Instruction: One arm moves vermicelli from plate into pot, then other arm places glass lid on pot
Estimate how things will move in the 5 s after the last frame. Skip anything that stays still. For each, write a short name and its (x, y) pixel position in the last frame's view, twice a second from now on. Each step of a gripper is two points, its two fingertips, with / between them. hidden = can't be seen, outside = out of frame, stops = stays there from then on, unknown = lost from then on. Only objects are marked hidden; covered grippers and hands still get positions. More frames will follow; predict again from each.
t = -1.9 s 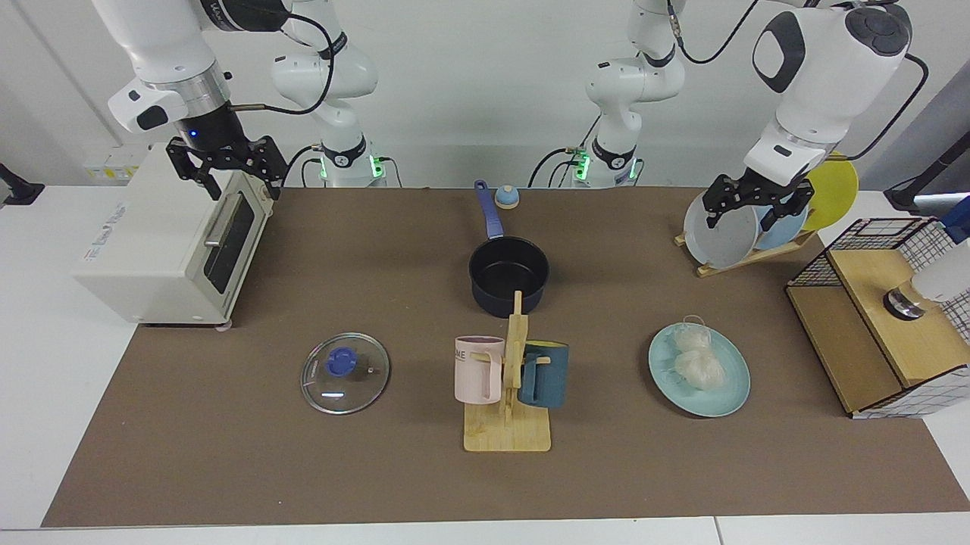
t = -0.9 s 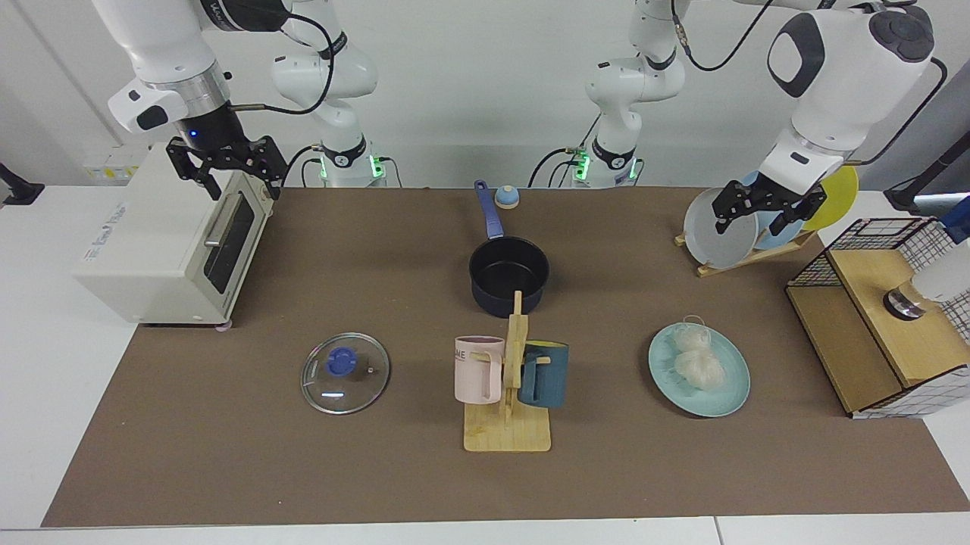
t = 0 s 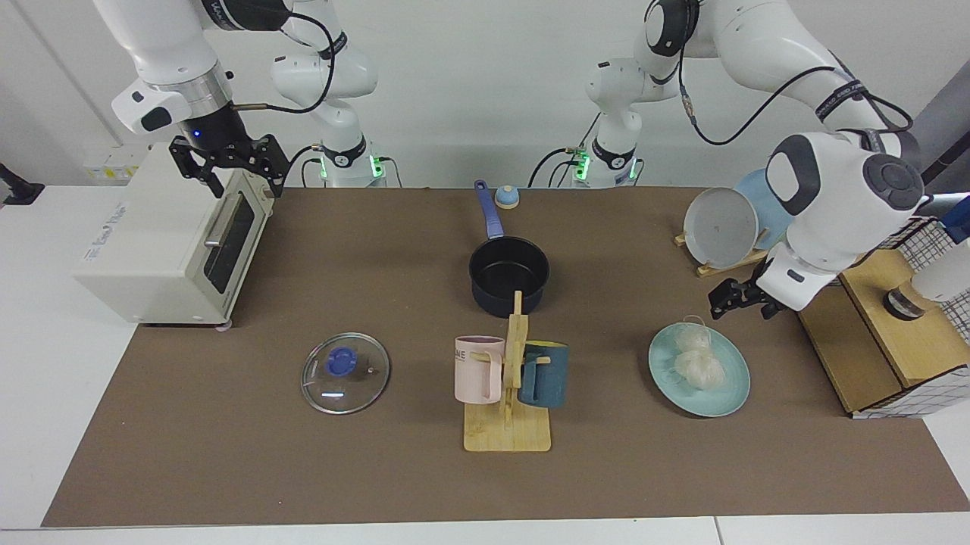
white vermicelli bundle: (696, 357) (696, 357) (698, 361) (701, 364) (710, 355) (732, 309) (735, 276) (680, 264) (607, 258) (542, 251) (526, 256)
robot's left gripper: (716, 315)/(763, 315) (688, 356)/(730, 354) (673, 351)/(713, 348) (686, 356)/(705, 355) (694, 355)/(711, 353) (717, 296)/(736, 295) (723, 256)/(743, 255) (670, 255)/(690, 254) (572, 238)/(592, 237) (528, 244)/(547, 243) (517, 246)/(535, 246)
robot's right gripper: (224, 195)/(278, 194) (235, 228)/(290, 227) (268, 290)/(322, 289) (295, 342)/(344, 341) (310, 370)/(356, 370) (318, 373)/(363, 373) (331, 371)/(375, 372) (327, 370)/(371, 371) (327, 368)/(371, 369) (336, 369)/(366, 369) (344, 367)/(365, 368)

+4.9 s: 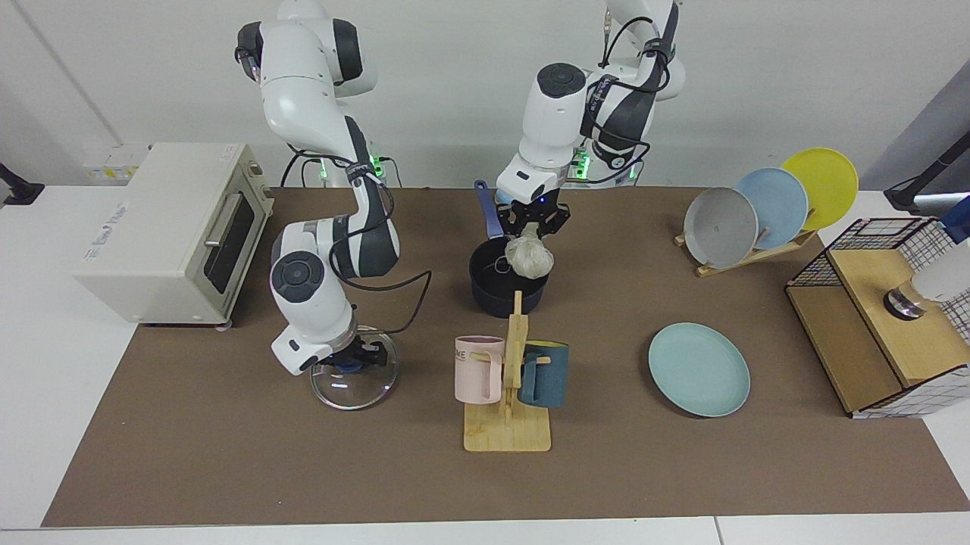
white vermicelli bundle: (527, 254) (518, 264) (506, 277) stops
glass lid with blue knob: (355, 368) (345, 344) (329, 301) (332, 292) (333, 294) (350, 294) (391, 290) (444, 277) (493, 261) (513, 268) (510, 269)
robot's left gripper: (517, 246)/(535, 246) (502, 259)/(519, 259) (498, 271)/(514, 271) (498, 272)/(516, 272) (489, 268)/(529, 267) (535, 258)/(579, 254) (630, 220)/(677, 221) (685, 215)/(731, 216) (712, 220)/(759, 219) stops
robot's right gripper: (344, 368)/(365, 368) (335, 353)/(357, 352) (318, 301)/(342, 300) (322, 295)/(346, 293) (323, 295)/(347, 293) (325, 295)/(348, 294) (372, 291)/(394, 290) (440, 272)/(460, 274) (483, 255)/(502, 259) (503, 265)/(522, 270) (501, 267)/(520, 272)

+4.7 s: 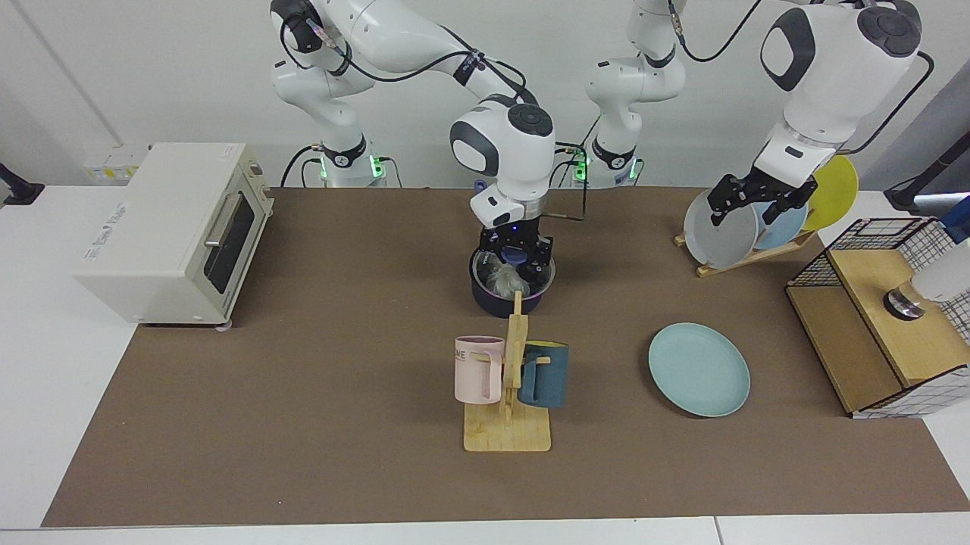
robot's right gripper: (503, 266)/(522, 271) (498, 268)/(517, 273) (501, 264)/(519, 269) (500, 264)/(518, 269) (501, 264)/(519, 270) (501, 264)/(519, 270) (499, 263)/(521, 270) (491, 257)/(530, 269) (490, 256)/(528, 268) (488, 235)/(530, 247) (423, 224)/(470, 233)

